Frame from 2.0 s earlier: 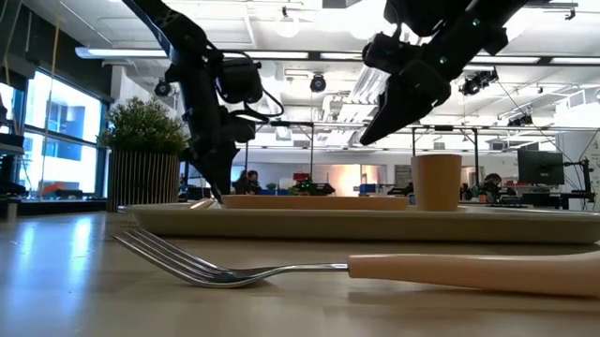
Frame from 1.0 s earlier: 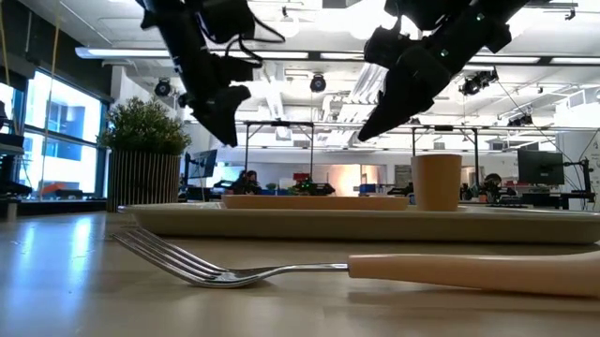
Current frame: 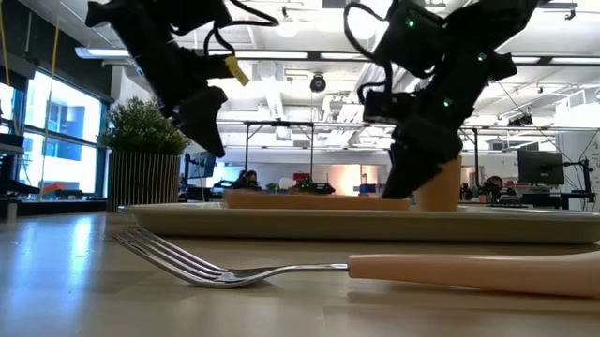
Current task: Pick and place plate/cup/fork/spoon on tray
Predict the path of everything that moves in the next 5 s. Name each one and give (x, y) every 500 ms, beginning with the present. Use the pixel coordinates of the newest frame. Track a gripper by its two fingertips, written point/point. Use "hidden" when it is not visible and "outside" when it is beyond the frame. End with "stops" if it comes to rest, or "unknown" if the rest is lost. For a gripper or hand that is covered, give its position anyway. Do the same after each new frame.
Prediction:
metal fork with peach handle: (373, 269) (373, 269) (373, 269) (373, 269) (367, 268) (351, 266) (344, 255) (330, 219) (328, 155) (325, 91) (317, 46)
peach plate: (317, 202) (334, 202) stops
robot's left gripper: (216, 150)/(221, 154) (214, 149)/(219, 153) (209, 146)/(213, 151) (199, 126)/(202, 129) (197, 106)/(200, 105) (192, 105)/(194, 105) (192, 105)/(195, 104) (191, 84)/(195, 80) (188, 47)/(197, 40) (261, 19)/(271, 9) (274, 6)/outside
robot's right gripper: (381, 209)/(381, 207) (404, 219)/(404, 215) (392, 177)/(392, 177) (393, 142)/(382, 156) (515, 249)/(453, 251) (448, 243)/(406, 234) (468, 285)/(438, 272) (418, 225)/(411, 222) (332, 46)/(337, 46) (331, 57)/(336, 55) (331, 54)/(337, 52)

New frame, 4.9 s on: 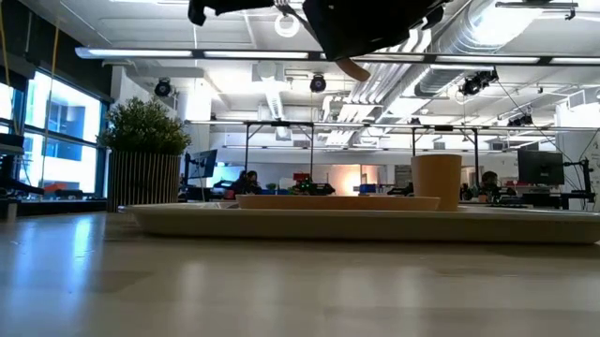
metal fork with peach handle: (323, 39) (289, 71) (255, 106) (219, 174) hidden hidden hidden hidden hidden hidden hidden
robot's left gripper: (273, 2)/outside (278, 8)/(279, 7) (250, 62)/(250, 62) (237, 134)/(237, 134) (248, 162)/(248, 161) (246, 186)/(247, 185) (254, 138)/(256, 136) (242, 95)/(244, 94) (224, 85)/(225, 84) (208, 59)/(209, 57) (209, 49)/(209, 47)
robot's right gripper: (331, 54)/(337, 52) (328, 60)/(333, 58) (297, 102)/(309, 97) (295, 115)/(304, 110) (297, 129)/(304, 123) (294, 132)/(302, 125) (283, 184)/(290, 177) (244, 148)/(244, 156) (220, 121)/(227, 132) (236, 48)/(240, 63) (326, 45)/(327, 58)

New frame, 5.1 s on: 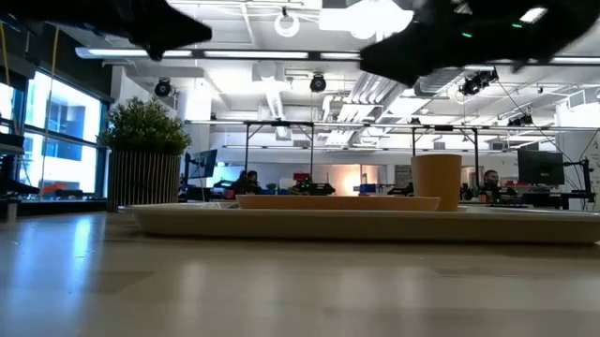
robot's left gripper: (211, 38)/(211, 35) (204, 45)/(204, 43) (180, 55)/(180, 54) (166, 62)/(165, 60) (161, 71)/(160, 69) (165, 83)/(165, 82) (166, 87)/(166, 86) (164, 79)/(164, 79) (161, 89)/(161, 89) (164, 76)/(164, 76) (164, 77)/(164, 77)
robot's right gripper: (353, 54)/(353, 65) (428, 31)/(424, 41) (465, 16)/(456, 30) (472, 32)/(463, 46) (468, 57)/(459, 71) (471, 70)/(460, 86) (474, 77)/(461, 94) (468, 83)/(458, 97) (465, 89)/(457, 99) (466, 82)/(458, 92) (469, 80)/(466, 83)

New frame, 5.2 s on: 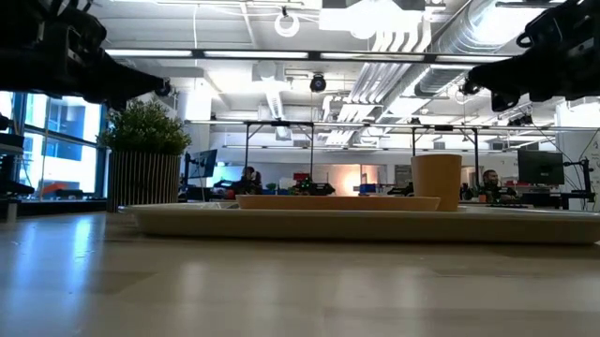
robot's left gripper: (163, 83)/(163, 83) (162, 97)/(162, 97) stops
robot's right gripper: (472, 75)/(469, 76) (466, 84)/(464, 87) stops

